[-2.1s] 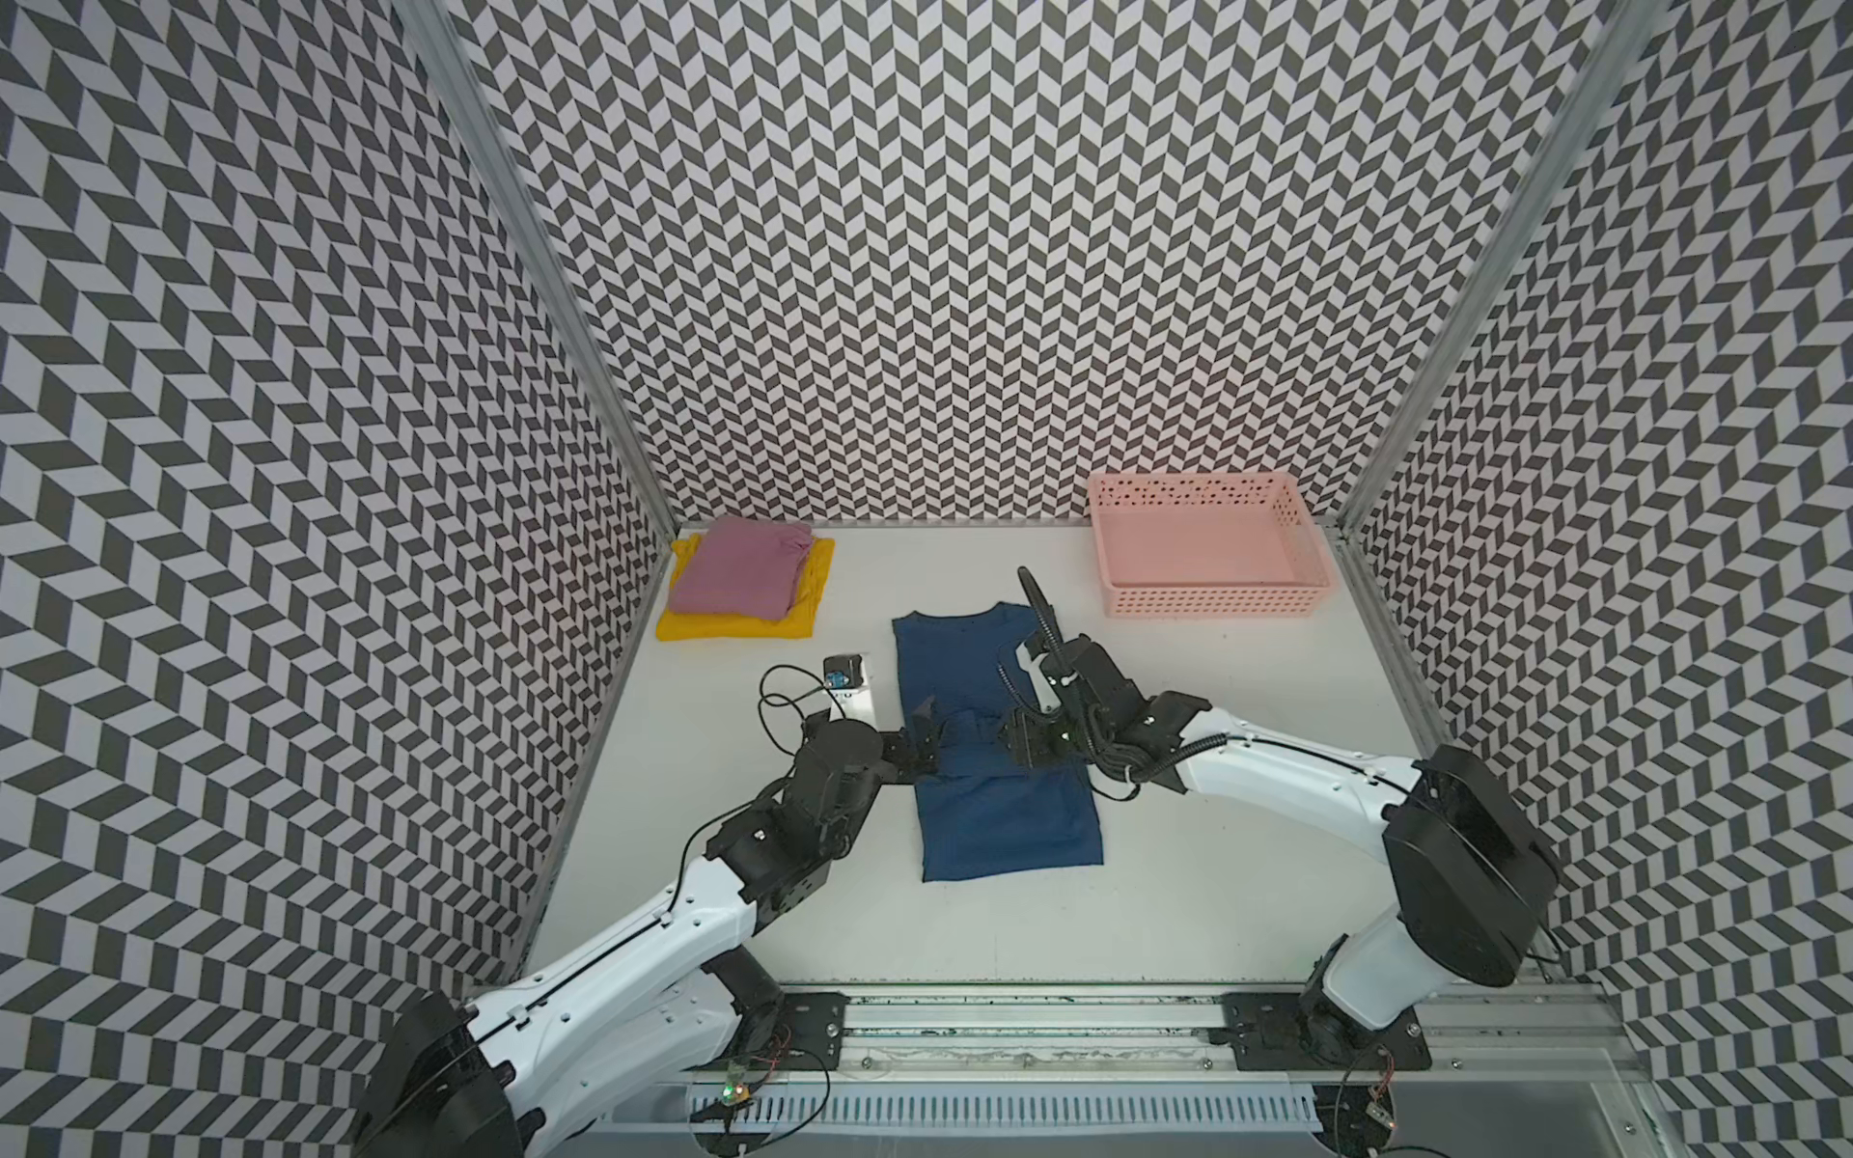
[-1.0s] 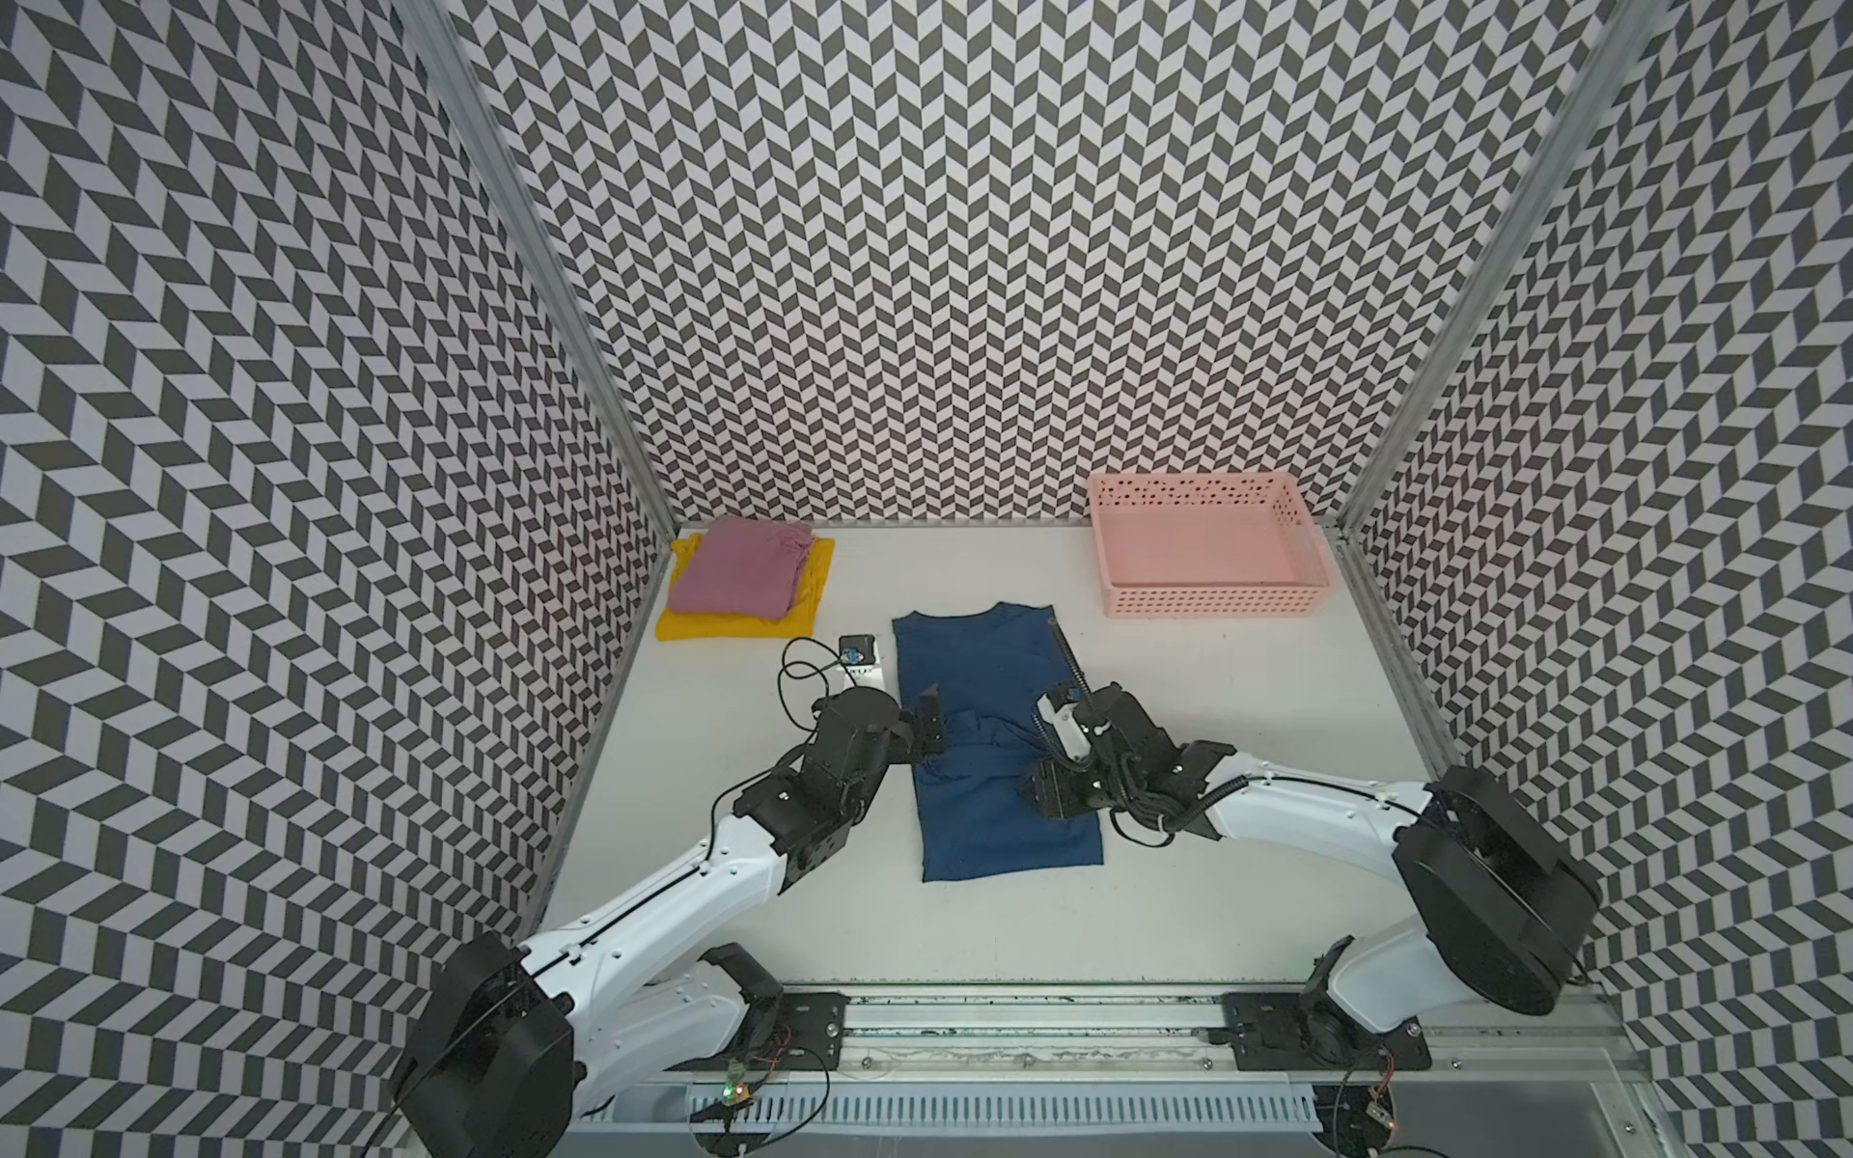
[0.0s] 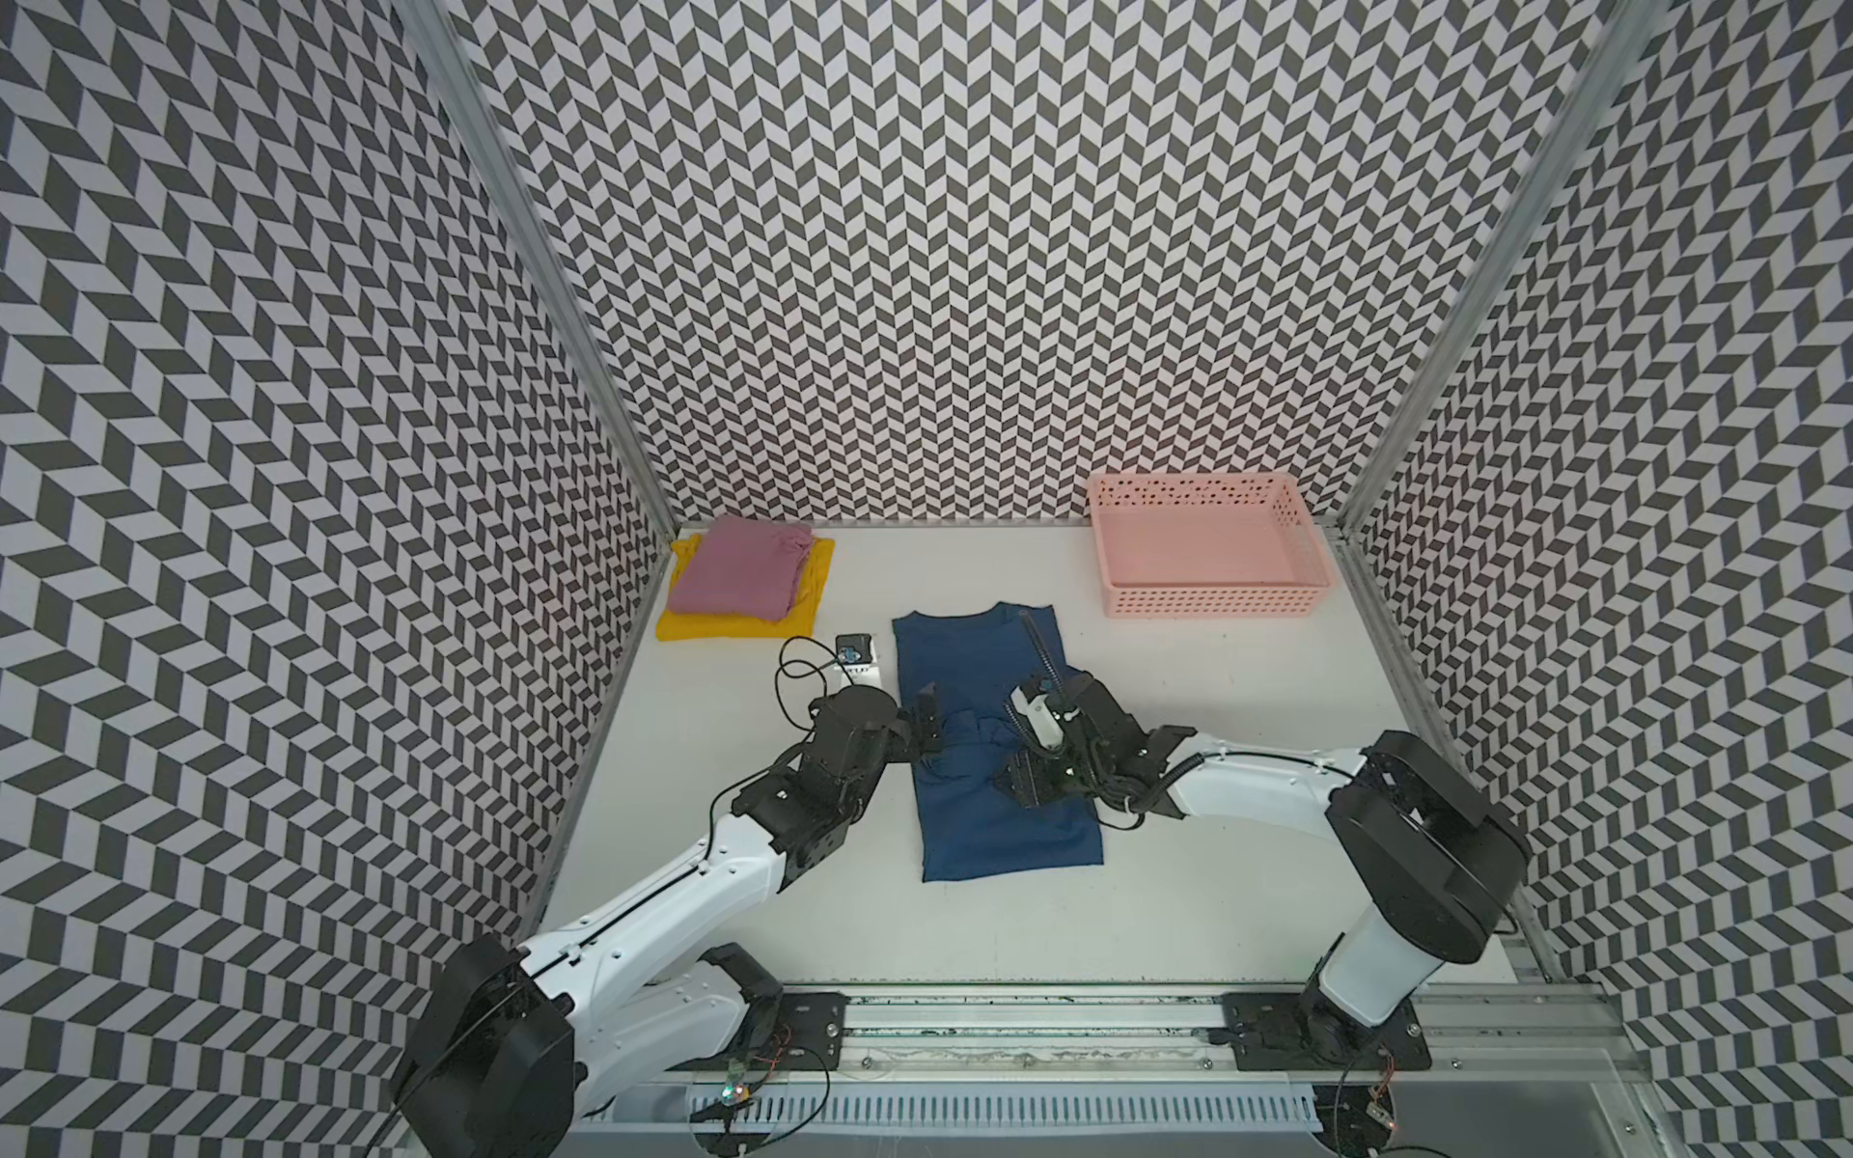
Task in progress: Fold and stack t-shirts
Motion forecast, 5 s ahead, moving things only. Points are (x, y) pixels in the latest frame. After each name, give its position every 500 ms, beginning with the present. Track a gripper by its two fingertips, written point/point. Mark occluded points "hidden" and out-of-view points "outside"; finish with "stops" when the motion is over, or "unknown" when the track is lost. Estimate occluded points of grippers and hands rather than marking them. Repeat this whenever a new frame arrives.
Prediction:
left gripper: (941, 750)/(935, 715) (941, 750)/(935, 715) (941, 750)/(935, 715) (941, 750)/(935, 715) (941, 750)/(935, 715) (941, 750)/(935, 715) (942, 754)/(936, 720) (947, 801)/(946, 767) (952, 885)/(956, 850) (957, 900)/(963, 869) (945, 878)/(944, 868)
right gripper: (1016, 799)/(1007, 764) (1014, 757)/(1005, 723) (1016, 706)/(1007, 677) (1014, 791)/(1002, 762) (994, 787)/(983, 753) (983, 744)/(971, 712) (999, 742)/(988, 712) (1059, 764)/(1052, 730) (1089, 849)/(1081, 815) (1088, 866)/(1079, 835) (1081, 863)/(1072, 843)

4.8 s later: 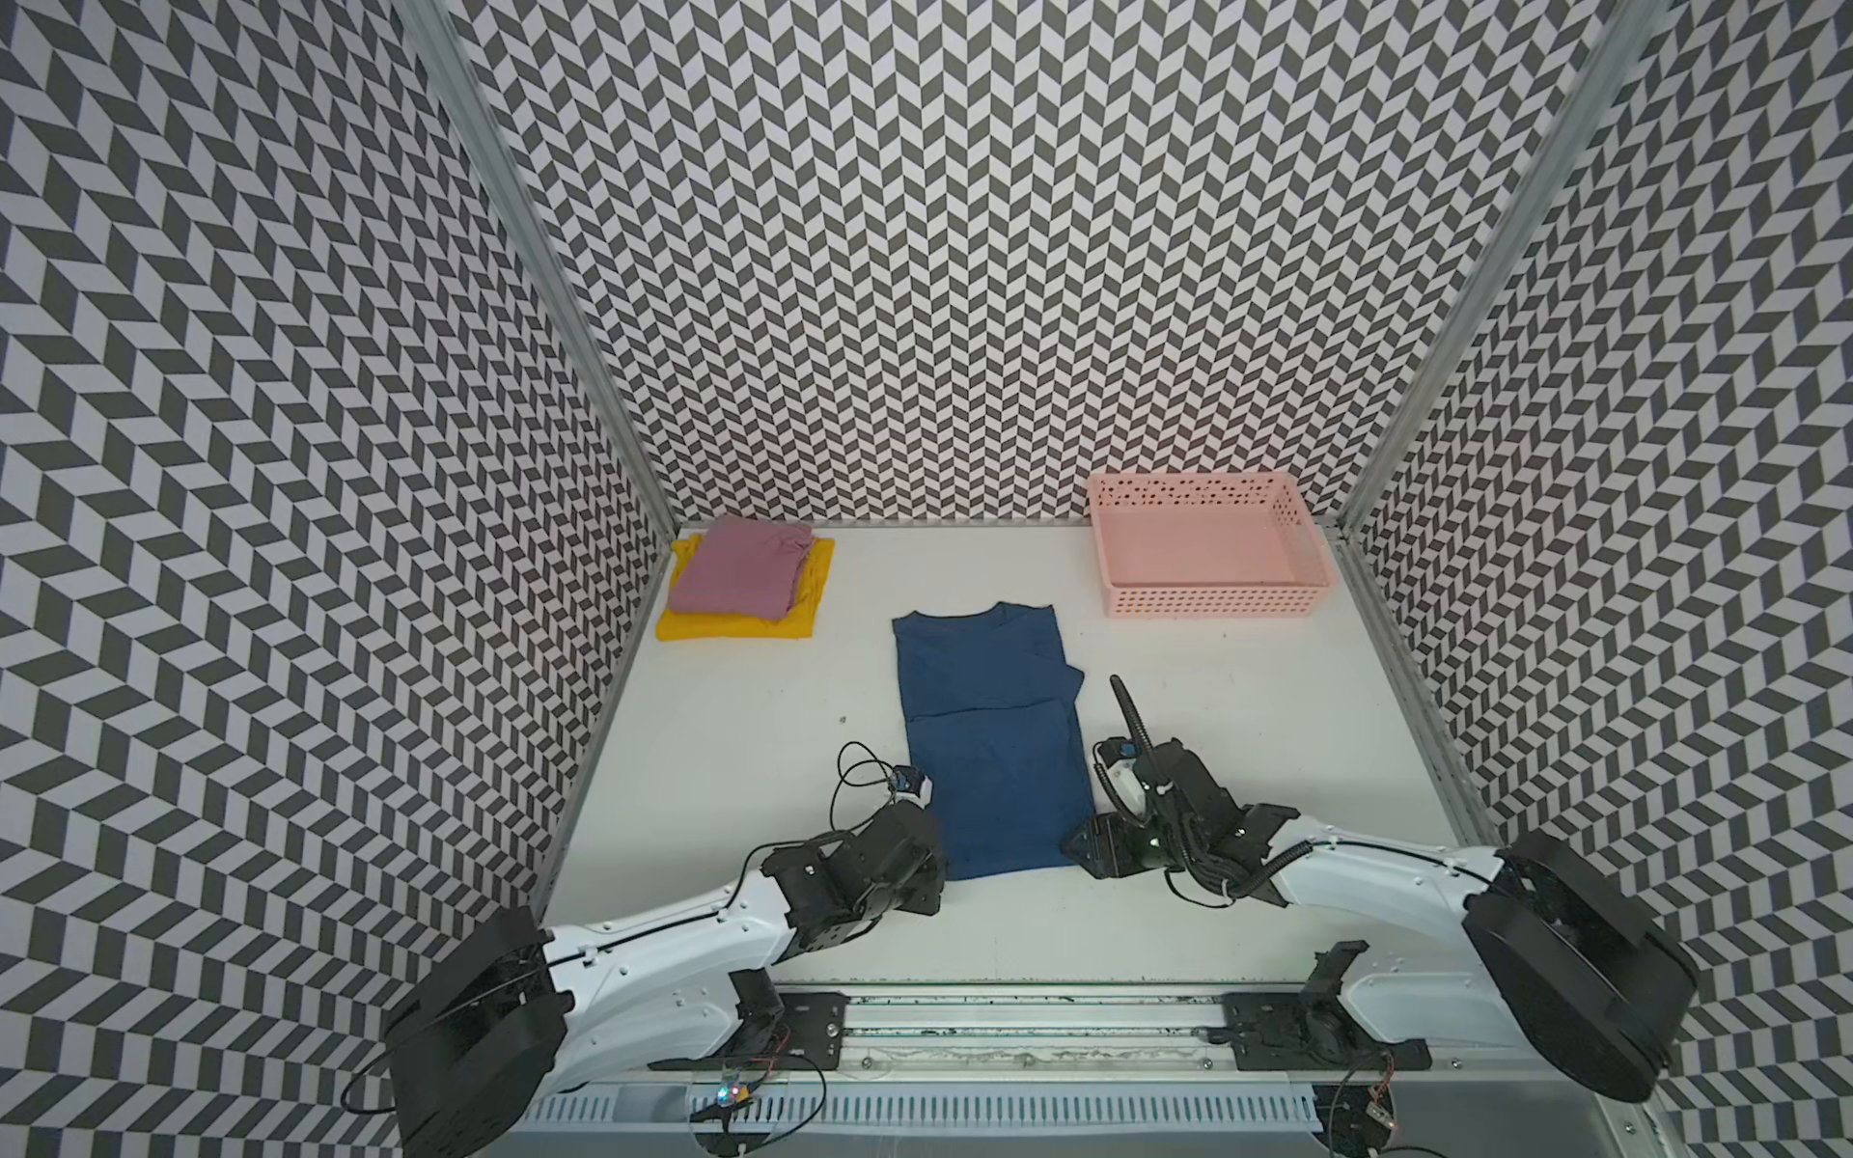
navy blue t-shirt: (996, 744) (996, 738) (994, 721) (988, 686) (990, 670) (985, 657) (985, 647) stops
left gripper: (944, 883)/(944, 871) (947, 871)/(944, 863) (937, 828)/(934, 819) (933, 706)/(930, 697) (942, 636)/(939, 627) (939, 607)/(938, 598) (939, 593)/(939, 585) (946, 599)/(945, 580) (957, 639)/(956, 606) (965, 685)/(968, 654) (953, 682)/(954, 662)
right gripper: (1077, 866)/(1065, 840) (1086, 860)/(1083, 848) (1091, 814)/(1088, 802) (1071, 719)/(1068, 708) (1056, 658)/(1056, 647) (1054, 635)/(1054, 624) (1057, 626)/(1057, 615) (1069, 640)/(1069, 619) (1078, 677)/(1078, 643) (1068, 713)/(1068, 681) (1051, 711)/(1050, 682)

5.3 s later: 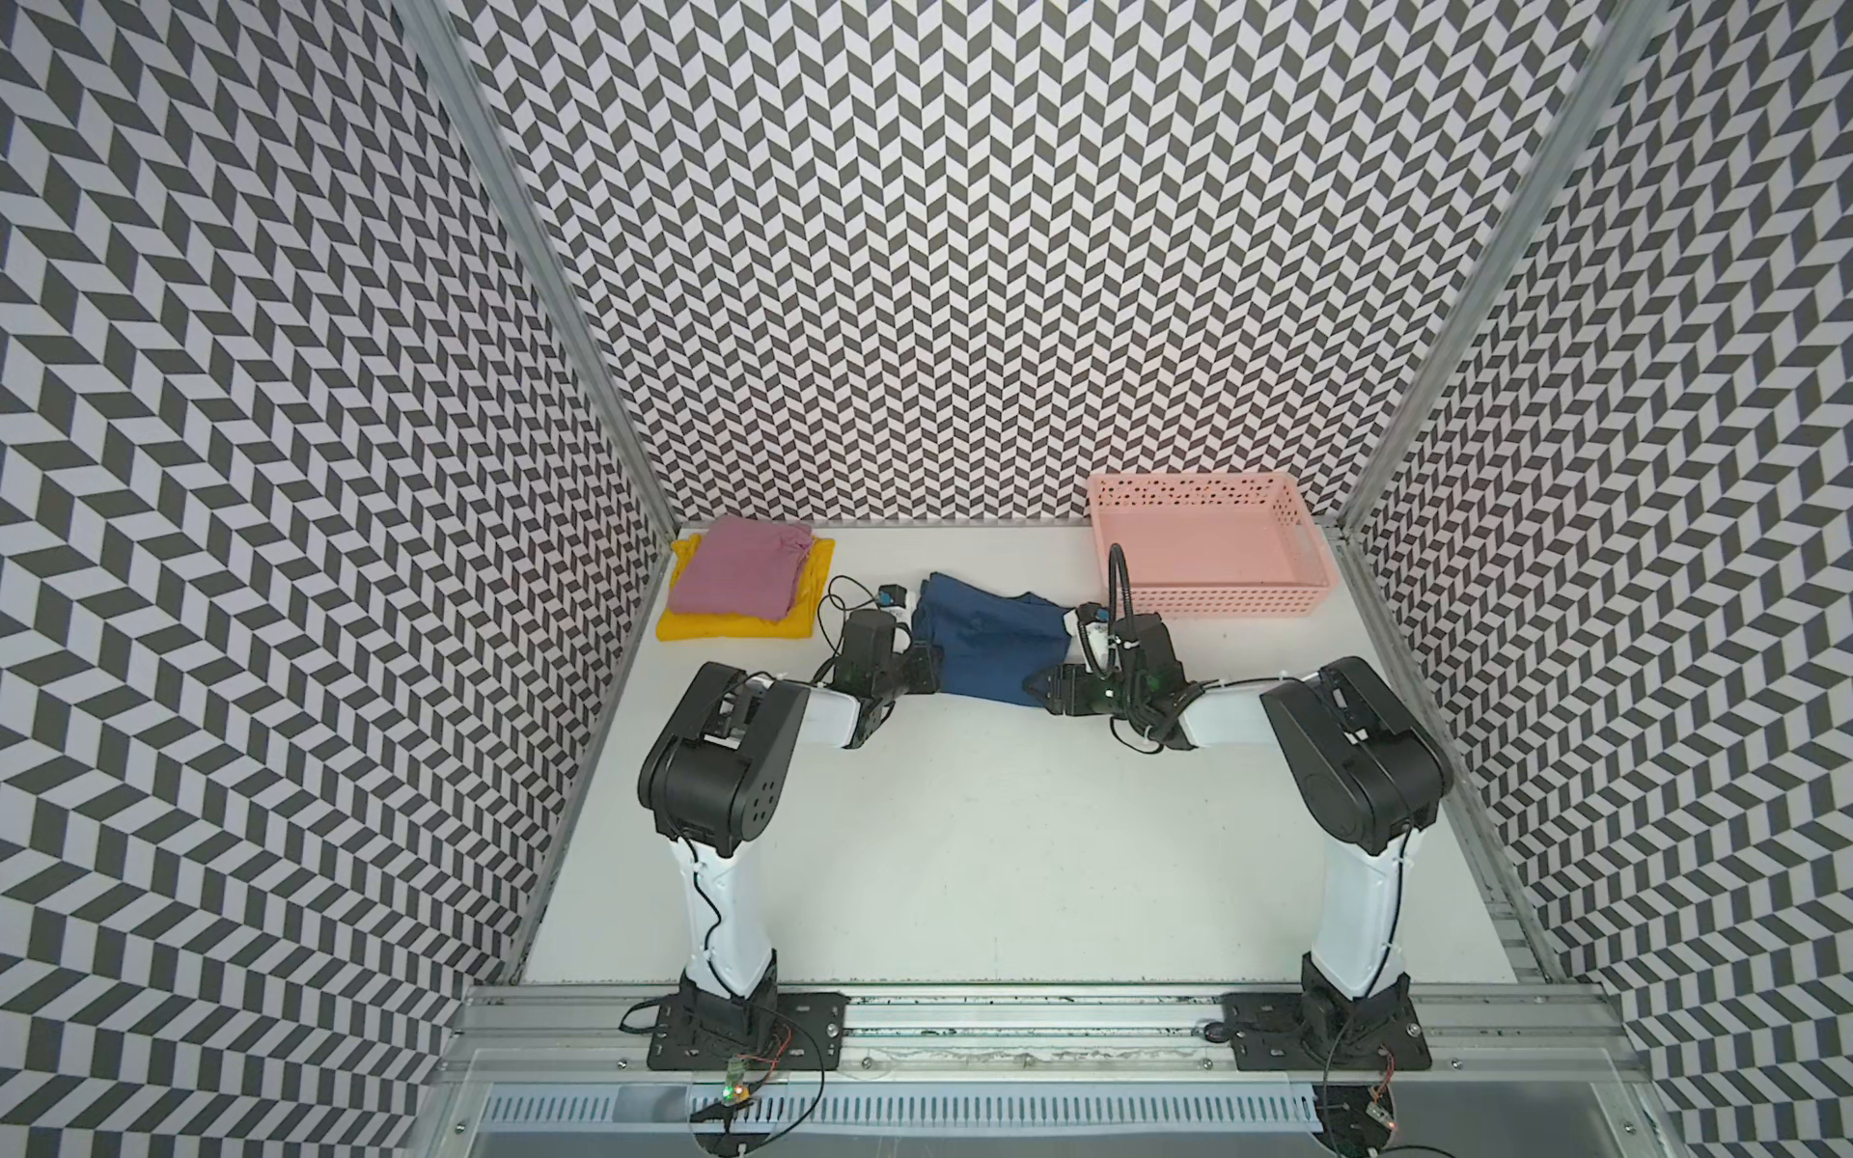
navy blue t-shirt: (990, 643) (997, 671) (1011, 732) (1018, 779) stops
left gripper: (941, 680)/(941, 669) (948, 714)/(948, 702) (963, 784)/(963, 773) (977, 822)/(978, 805) (980, 787)/(985, 753) (980, 771)/(984, 731) (977, 767)/(982, 727) (973, 766)/(979, 724) (970, 764)/(976, 721) (964, 762)/(967, 721) (949, 755)/(947, 720)
right gripper: (1039, 703)/(1037, 677) (1062, 724)/(1062, 713) (1075, 780)/(1074, 768) (1074, 824)/(1070, 809) (1061, 799)/(1054, 769) (1052, 794)/(1043, 759) (1046, 799)/(1038, 763) (1033, 784)/(1024, 748) (1021, 760)/(1013, 725) (1041, 752)/(1036, 716) (1082, 763)/(1076, 723)

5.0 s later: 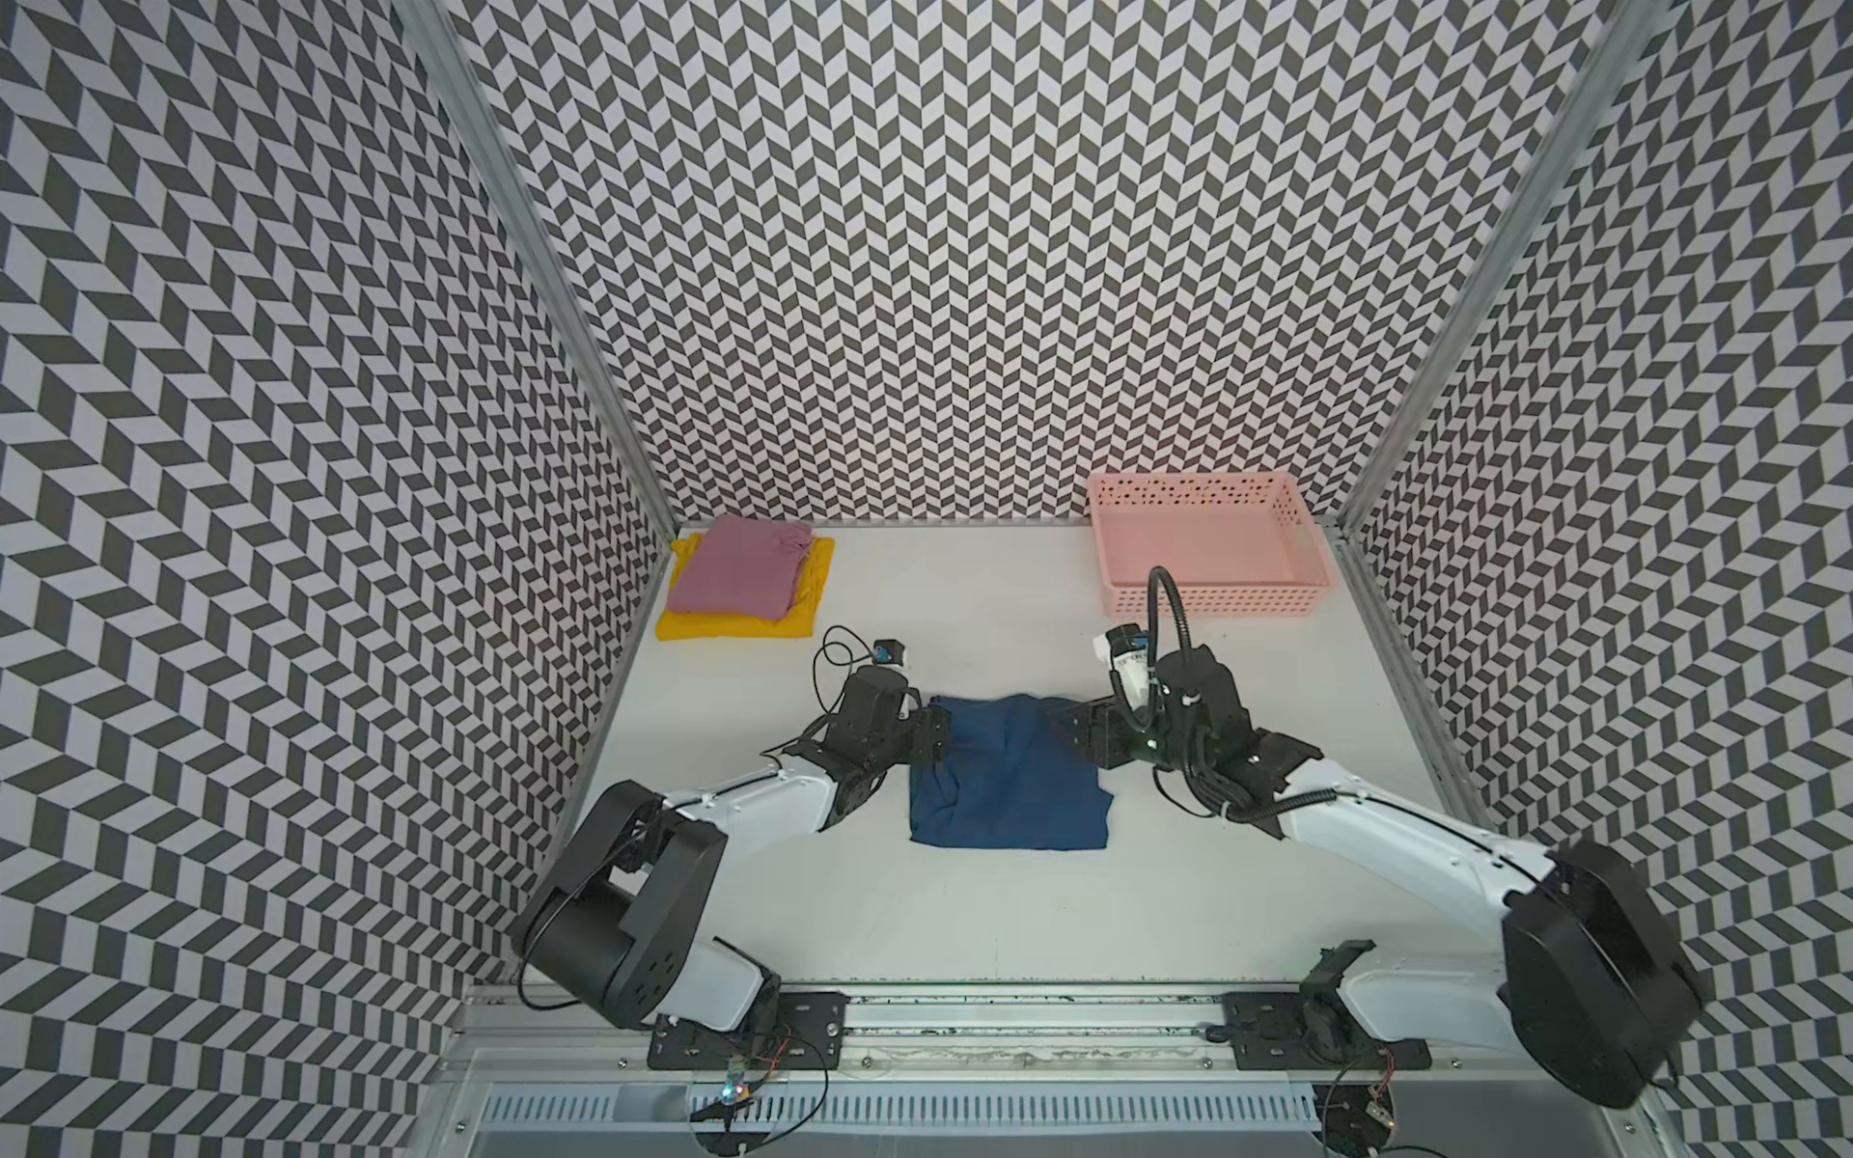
left gripper: (950, 756)/(947, 721) (946, 741)/(949, 704) (944, 742)/(950, 703) (949, 754)/(955, 717) (953, 758)/(958, 724) (950, 738)/(952, 721) (948, 736)/(948, 725) (947, 741)/(947, 730) (955, 727)/(967, 686) (971, 824)/(980, 783) (964, 831)/(973, 791)
right gripper: (1080, 758)/(1074, 718) (1105, 829)/(1097, 788) (1104, 857)/(1097, 816) (1089, 852)/(1081, 816) (1083, 848)/(1074, 816) (1090, 841)/(1085, 825) (1103, 846)/(1100, 834) (1118, 854)/(1115, 842) (1109, 834)/(1100, 793) (1081, 778)/(1075, 741) (1075, 750)/(1069, 716)

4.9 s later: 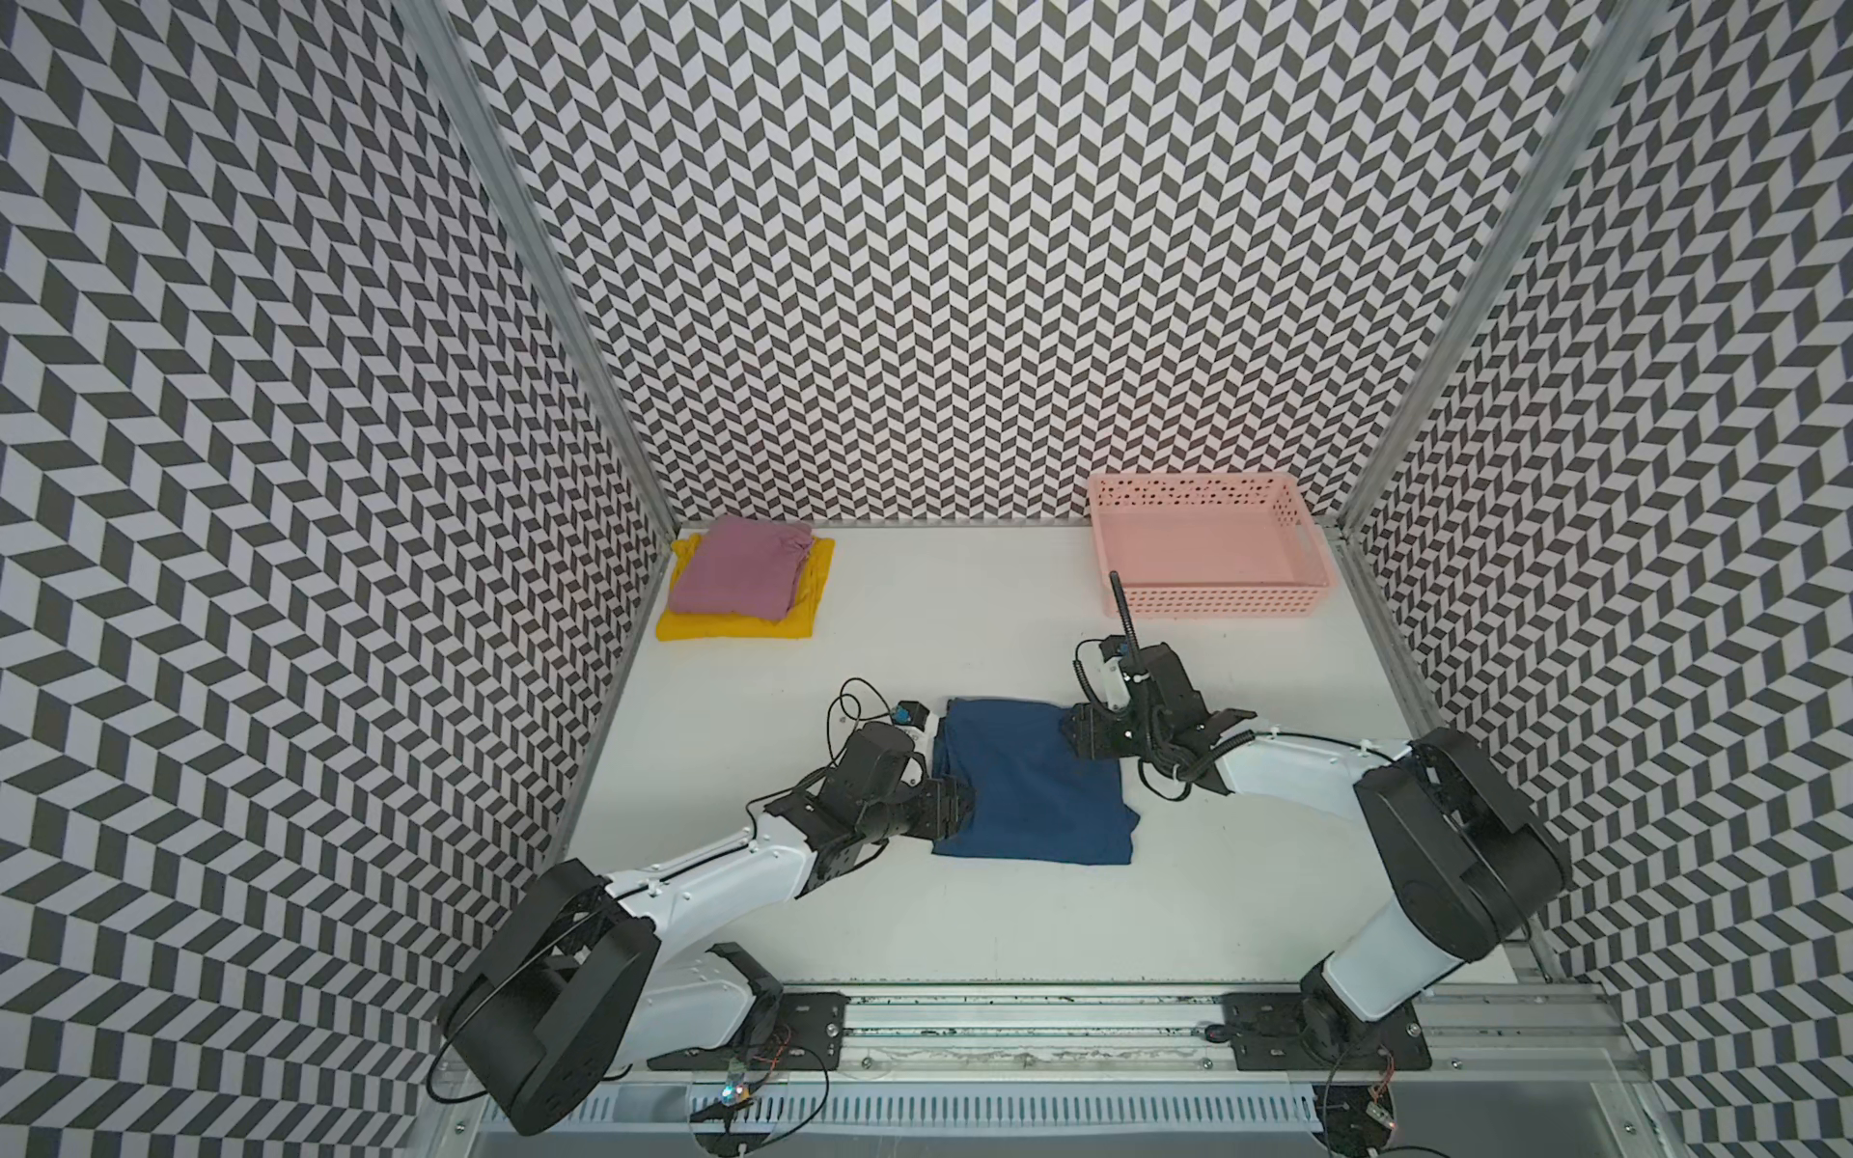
left gripper: (964, 831)/(973, 790) (964, 834)/(973, 796) (964, 831)/(973, 793) (964, 831)/(973, 793) (960, 826)/(967, 800) (949, 828)/(952, 810) (938, 831)/(938, 819) (940, 825)/(940, 807) (944, 811)/(947, 776) (952, 774)/(953, 748) (960, 737)/(960, 721)
right gripper: (1071, 750)/(1065, 715) (1089, 753)/(1083, 721) (1094, 764)/(1086, 732) (1094, 770)/(1088, 751) (1093, 767)/(1091, 755) (1091, 765)/(1088, 754) (1089, 764)/(1086, 753) (1092, 761)/(1087, 742) (1100, 753)/(1092, 715) stops

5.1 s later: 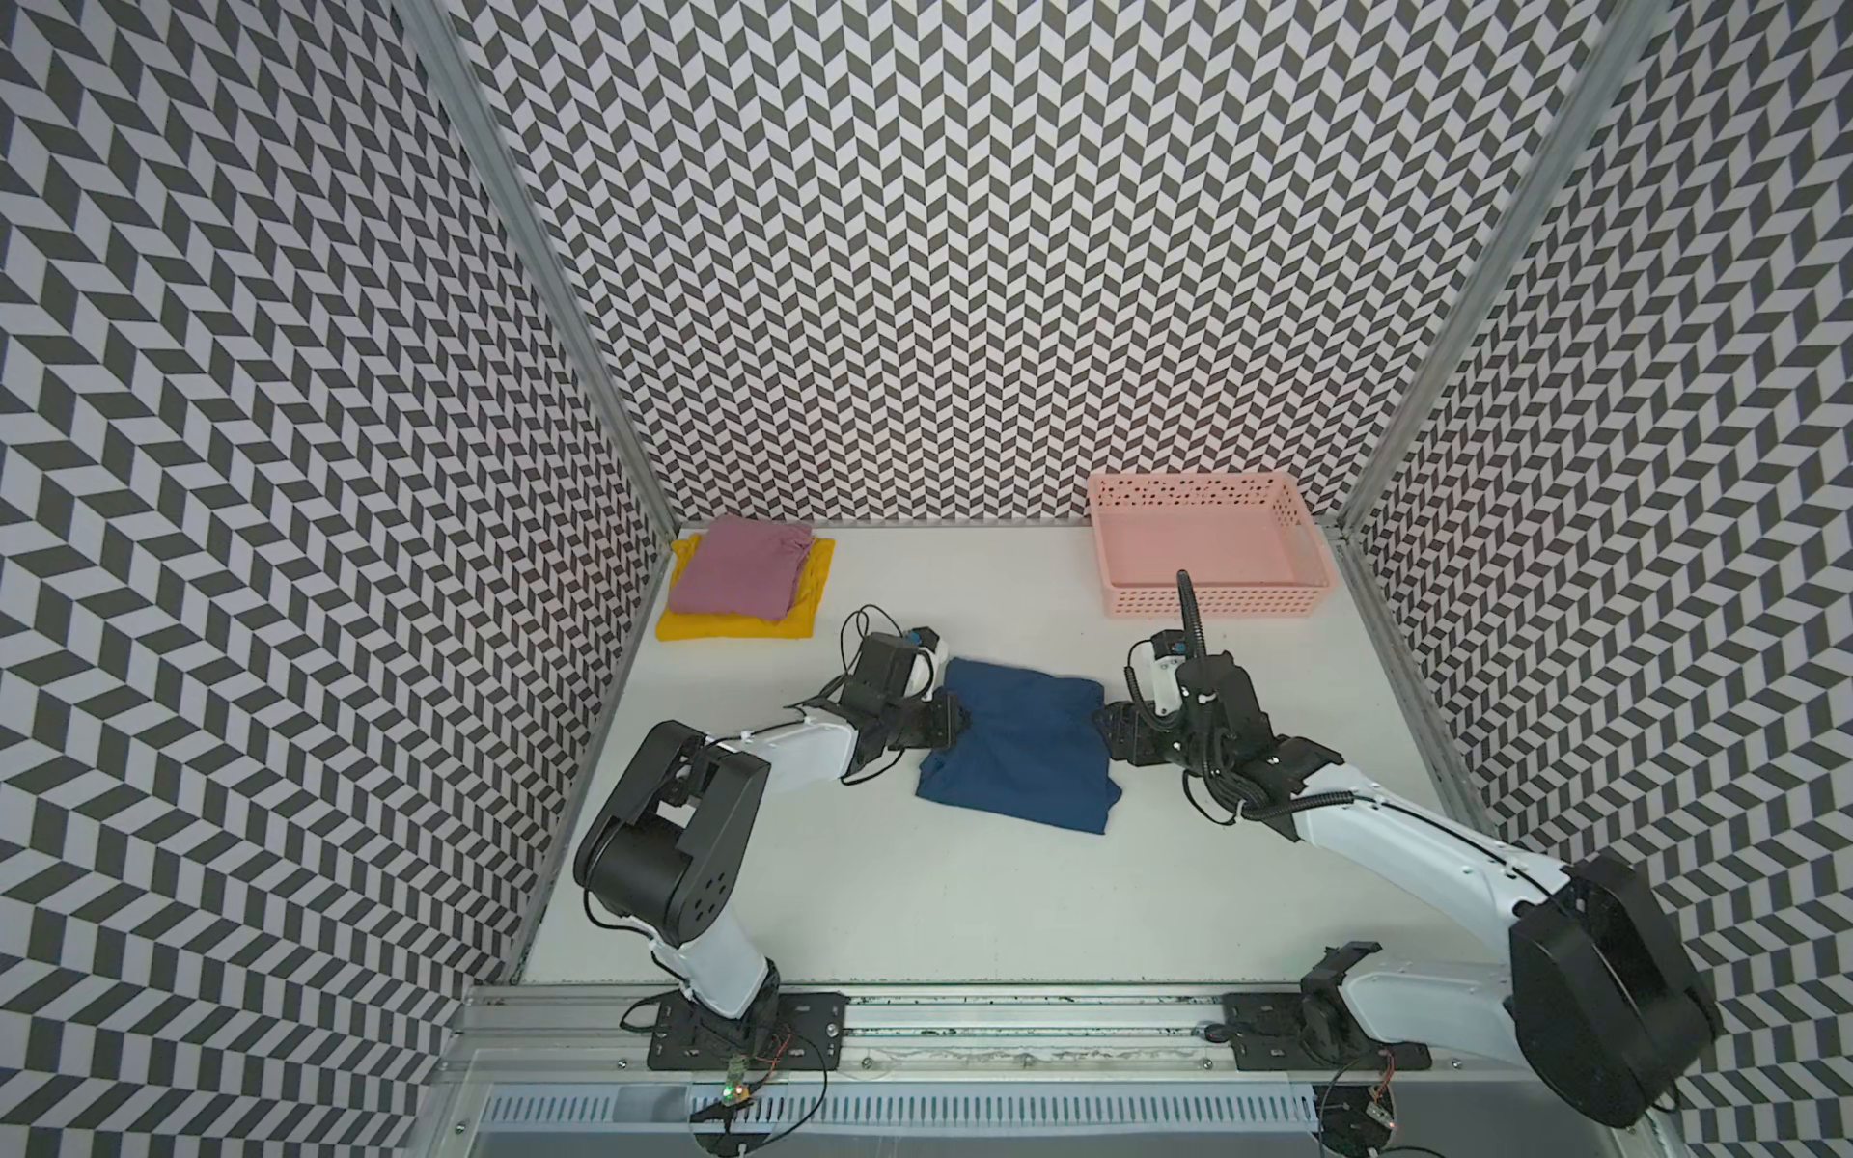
navy blue t-shirt: (1022, 744) (969, 644) (895, 595) (828, 567) (804, 554) (778, 543) (761, 506) (749, 534) (742, 556) stops
left gripper: (961, 730)/(961, 715) (928, 624)/(928, 612) (867, 567)/(867, 555) (815, 536)/(815, 524) (790, 522)/(790, 510) (763, 513)/(763, 501) (756, 479)/(756, 468) (737, 513)/(737, 501) (721, 570)/(719, 547) (715, 546)/(707, 512) (712, 515)/(701, 475)
right gripper: (1109, 756)/(1100, 715) (1101, 754)/(1085, 718) (1091, 753)/(1071, 719) stops

